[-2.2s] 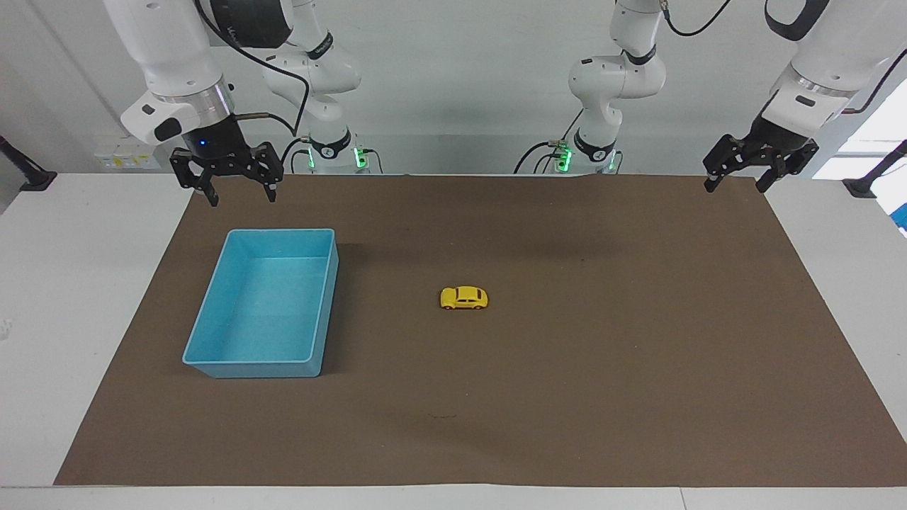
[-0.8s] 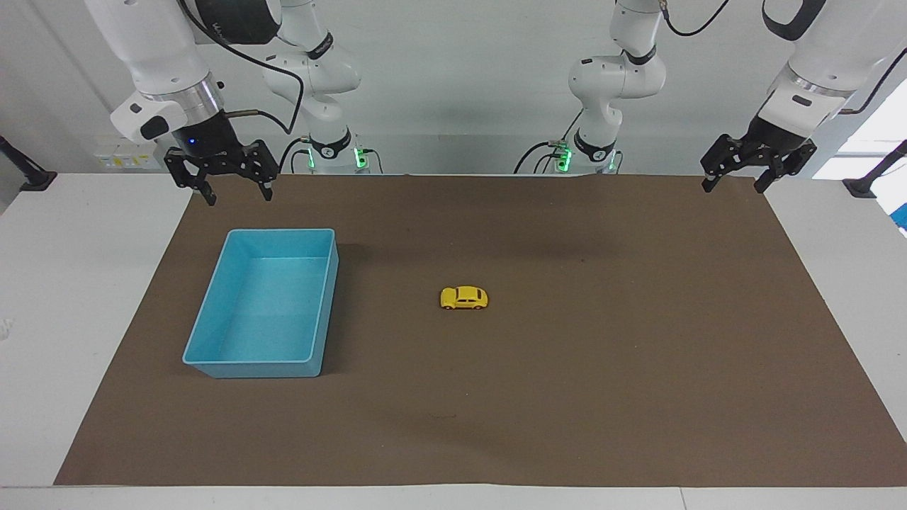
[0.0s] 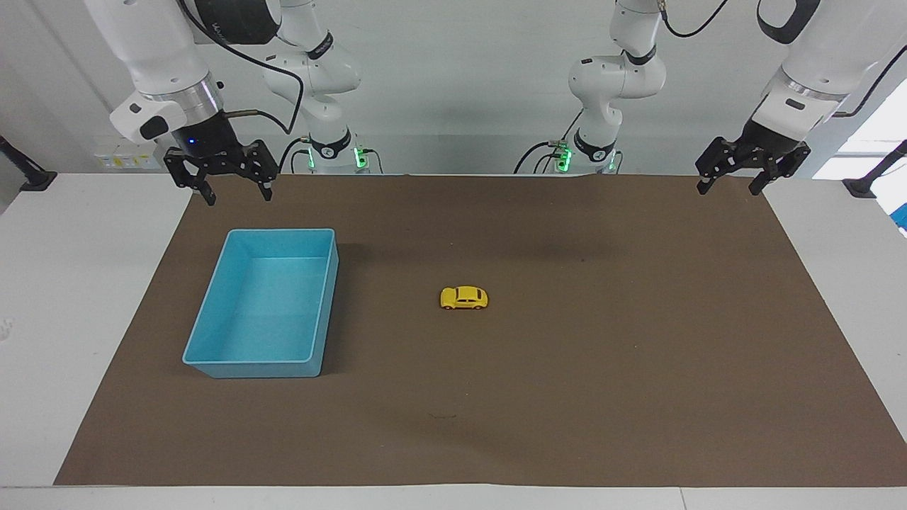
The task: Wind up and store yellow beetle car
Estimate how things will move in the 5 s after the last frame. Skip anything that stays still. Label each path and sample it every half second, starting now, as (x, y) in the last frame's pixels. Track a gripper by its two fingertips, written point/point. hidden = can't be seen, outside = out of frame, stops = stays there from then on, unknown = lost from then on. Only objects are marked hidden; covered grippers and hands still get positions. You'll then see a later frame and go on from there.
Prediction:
robot's left gripper: (704, 190)/(752, 190) (687, 202)/(733, 199) (669, 219)/(707, 207) (670, 232)/(690, 207) (665, 246)/(664, 213) (627, 245)/(615, 210) (590, 254)/(575, 218) (527, 277)/(515, 241) (487, 287)/(478, 252) (462, 297)/(455, 264) (464, 303)/(456, 270)

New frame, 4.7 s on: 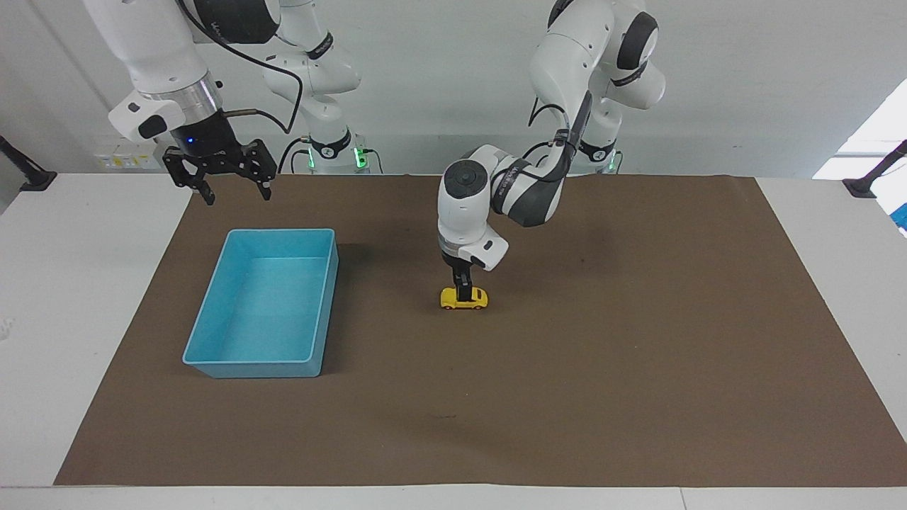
yellow beetle toy car: (463, 297) (463, 297) (463, 297) (464, 296) (468, 295) (477, 295) (489, 295) (505, 295) (521, 296) (534, 296) (522, 295)
robot's left gripper: (461, 300)/(454, 267) (465, 303)/(457, 270) (465, 303)/(458, 275) (464, 300)/(460, 285) (468, 300)/(464, 285) (478, 299)/(474, 285) (496, 300)/(492, 285) (522, 302)/(517, 286) (529, 303)/(524, 286) (550, 318)/(539, 285) (553, 318)/(541, 283)

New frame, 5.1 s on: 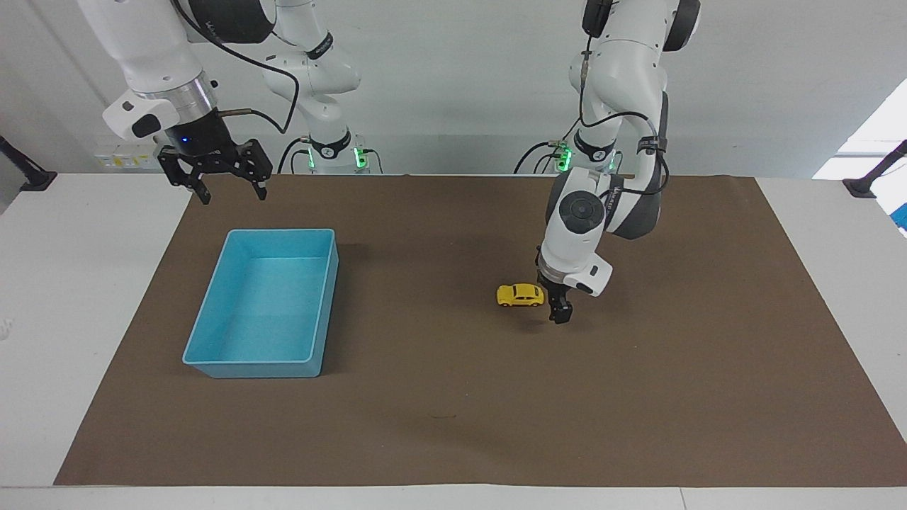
yellow beetle toy car: (520, 295) (363, 299) stops
robot's left gripper: (553, 318)/(541, 283) (556, 319)/(543, 284) (577, 320)/(567, 284) (614, 315)/(612, 279) (659, 298)/(672, 267) (694, 281)/(723, 260) (727, 252)/(768, 245) (734, 222)/(784, 222) (717, 179)/(768, 182) (713, 169)/(764, 172) (713, 169)/(764, 172)
robot's right gripper: (209, 200)/(261, 196) (211, 200)/(263, 196) (211, 199)/(264, 196) (213, 198)/(265, 194) (231, 199)/(284, 189) (248, 203)/(295, 180) (279, 208)/(314, 177) (286, 215)/(306, 180) (298, 228)/(306, 192) (326, 258)/(328, 221) (330, 275)/(331, 238)

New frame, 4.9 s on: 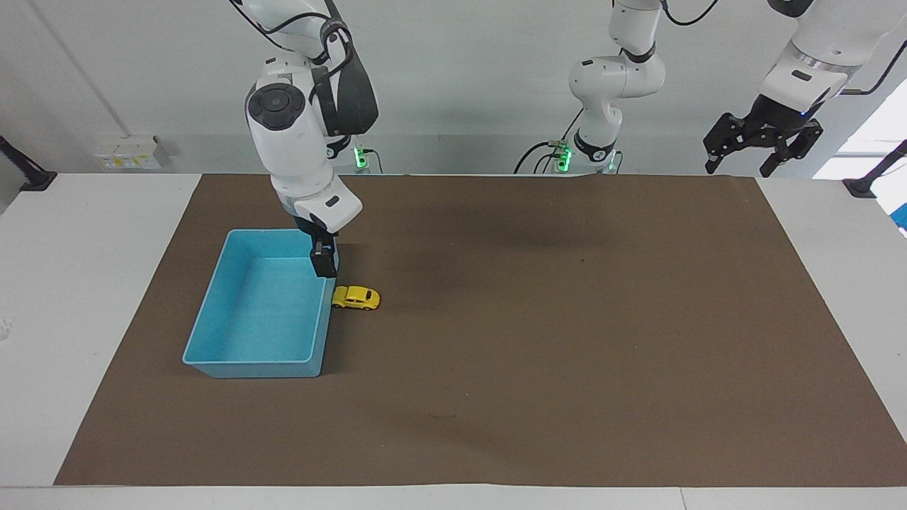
robot's right gripper: (330, 274)/(332, 237) (332, 283)/(332, 247) (337, 294)/(337, 258) (341, 302)/(342, 267) (352, 308)/(352, 274) (354, 314)/(355, 281) (354, 314)/(355, 282) (361, 309)/(361, 288) stops

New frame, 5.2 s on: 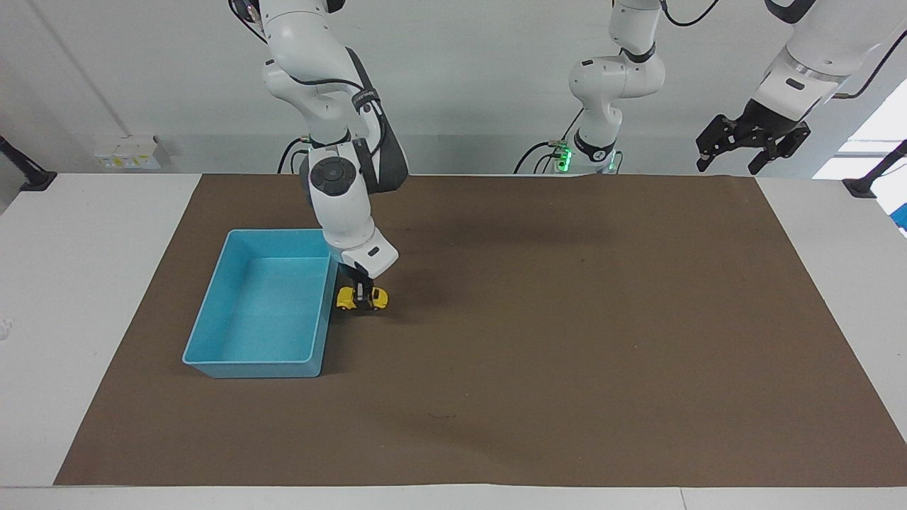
yellow beetle toy car: (361, 299) (361, 289) (338, 278) (299, 278) (265, 278) (263, 279) (264, 285) (270, 292) (275, 298) stops
robot's right gripper: (367, 307)/(368, 289) (367, 297)/(368, 279) (350, 284)/(352, 266) (297, 287)/(300, 267) (263, 286)/(267, 267) (265, 290)/(268, 271) (269, 294)/(273, 276) (275, 301)/(278, 283) (281, 310)/(284, 293) (281, 311)/(284, 293) (277, 316)/(282, 282)

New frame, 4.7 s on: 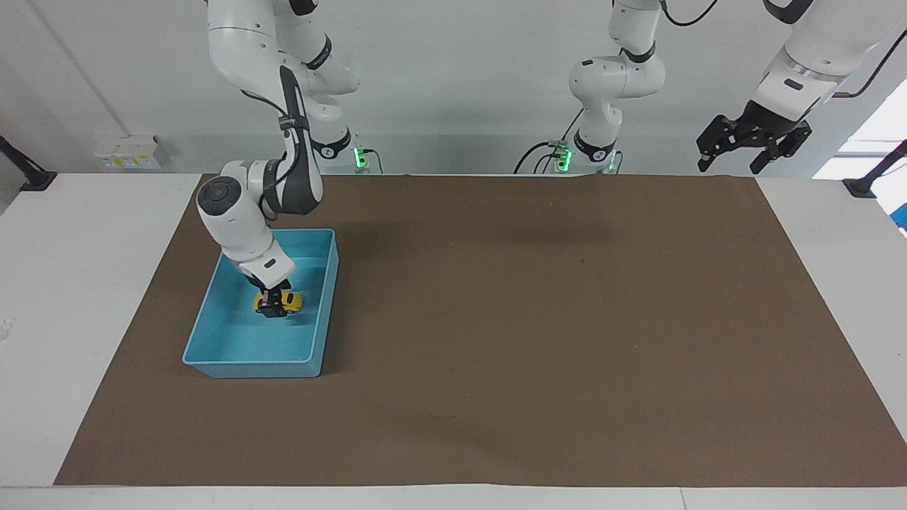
robot's right gripper: (281, 313)/(285, 289) (272, 313)/(278, 278) (261, 300)/(268, 265) (248, 293)/(257, 257) (235, 283)/(250, 247) (235, 280)/(251, 245) (225, 273)/(243, 238) (220, 259)/(239, 226) (207, 248)/(233, 216) (195, 228)/(238, 200) (193, 206)/(248, 188)

